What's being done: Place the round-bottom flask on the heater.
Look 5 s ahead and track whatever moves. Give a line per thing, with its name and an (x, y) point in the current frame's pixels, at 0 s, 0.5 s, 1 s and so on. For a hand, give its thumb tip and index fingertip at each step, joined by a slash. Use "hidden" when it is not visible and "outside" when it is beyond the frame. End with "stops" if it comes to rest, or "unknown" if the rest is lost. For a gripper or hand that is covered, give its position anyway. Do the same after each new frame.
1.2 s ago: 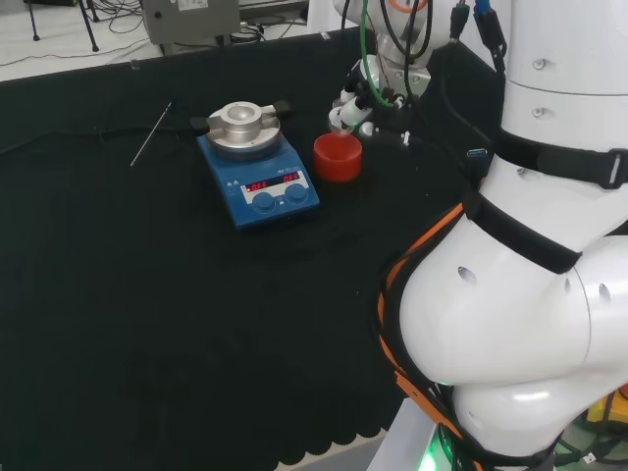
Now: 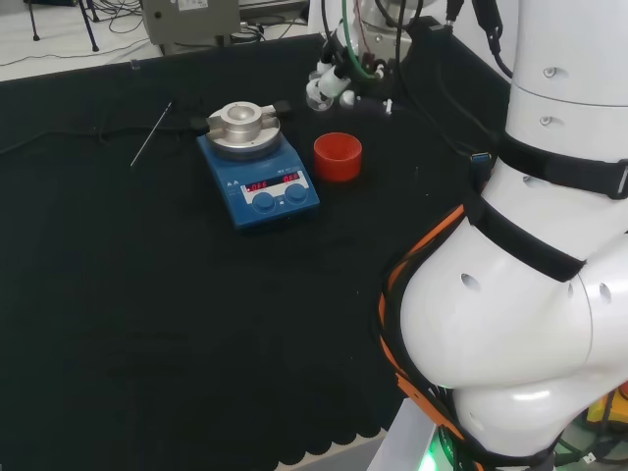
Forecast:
clear glass round-bottom flask: (318, 94) (293, 88) (274, 85) (255, 88) (245, 95) (242, 101) (239, 105) stops
robot hand: (345, 99)/(314, 91) (322, 89)/(289, 84) (302, 84)/(268, 80) (284, 85)/(249, 83) (273, 91)/(239, 90) (269, 94)/(236, 94) (267, 96)/(234, 98) (265, 98)/(234, 101) (266, 98)/(234, 95) (267, 97)/(234, 89) (273, 92)/(235, 86)

